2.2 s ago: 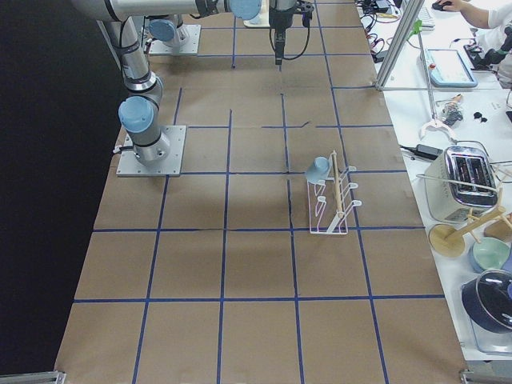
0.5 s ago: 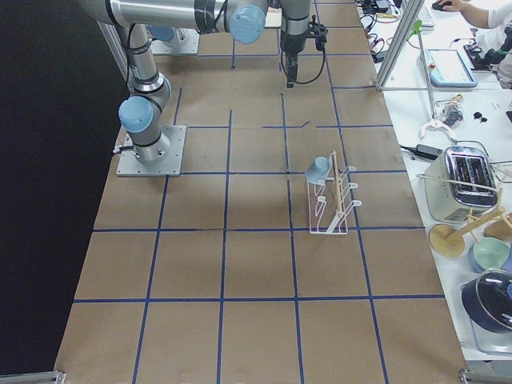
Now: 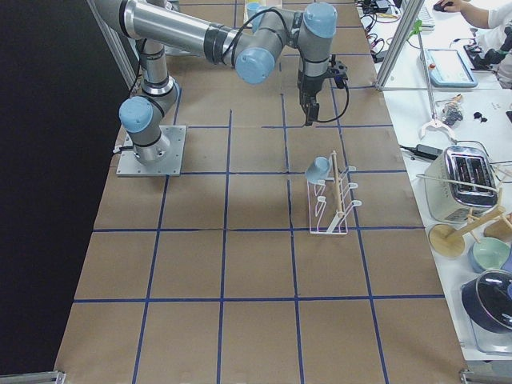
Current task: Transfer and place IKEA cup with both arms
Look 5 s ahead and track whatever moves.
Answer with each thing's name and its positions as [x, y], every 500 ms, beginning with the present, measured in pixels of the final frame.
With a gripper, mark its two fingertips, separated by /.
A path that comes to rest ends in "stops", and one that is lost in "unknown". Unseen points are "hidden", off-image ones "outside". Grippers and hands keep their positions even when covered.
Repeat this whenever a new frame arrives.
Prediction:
light blue cup: [318, 170] [318, 170] [318, 170] [318, 170] [318, 170] [318, 170] [318, 170] [318, 170] [319, 164] [321, 151] [309, 118]
robot's right gripper: [304, 105]/[309, 125] [316, 130]/[324, 151] [318, 140]/[325, 162] [317, 148]/[324, 169] [315, 154]/[322, 174] [314, 155]/[321, 175] [318, 157]/[325, 176] [318, 160]/[323, 175] [320, 158]/[325, 171] [323, 141]/[329, 155] [316, 112]/[322, 126]

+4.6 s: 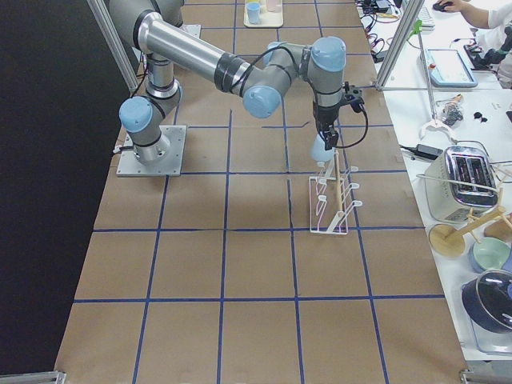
light blue cup: [322, 148] [305, 109] [289, 71] [277, 42] hidden hidden hidden hidden hidden hidden hidden
robot's right gripper: [323, 136]/[328, 150] [314, 103]/[320, 116] [295, 61]/[298, 78] [281, 27]/[281, 46] [285, 9]/[284, 29] outside/[285, 16] outside/[282, 11] stops

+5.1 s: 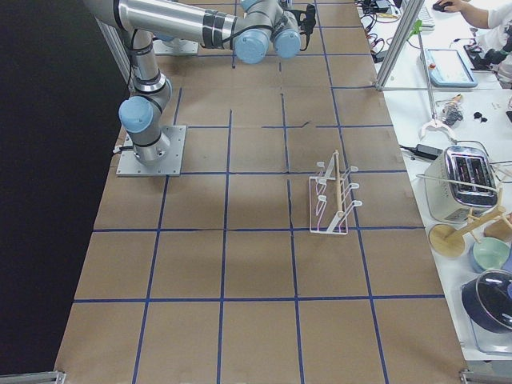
robot's left gripper: outside outside outside outside outside outside outside [267, 9]/[267, 8] [272, 6]/[272, 7] [275, 5]/[275, 5] [273, 9]/[273, 10]
robot's right gripper: outside/[282, 11] outside/[282, 11] outside/[282, 11] outside/[281, 10] outside/[282, 14] outside/[287, 25] [291, 15]/[288, 44] [292, 35]/[288, 60] [288, 43]/[285, 62] [288, 46]/[287, 62] [290, 49]/[289, 65]

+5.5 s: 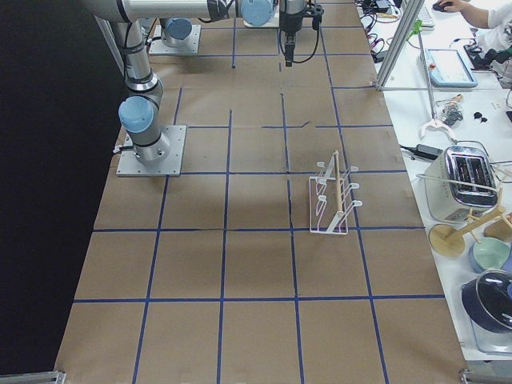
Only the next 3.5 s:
robot's left gripper: [272, 12]/[272, 12] [272, 12]/[273, 13] [274, 5]/[275, 13] outside outside outside outside outside

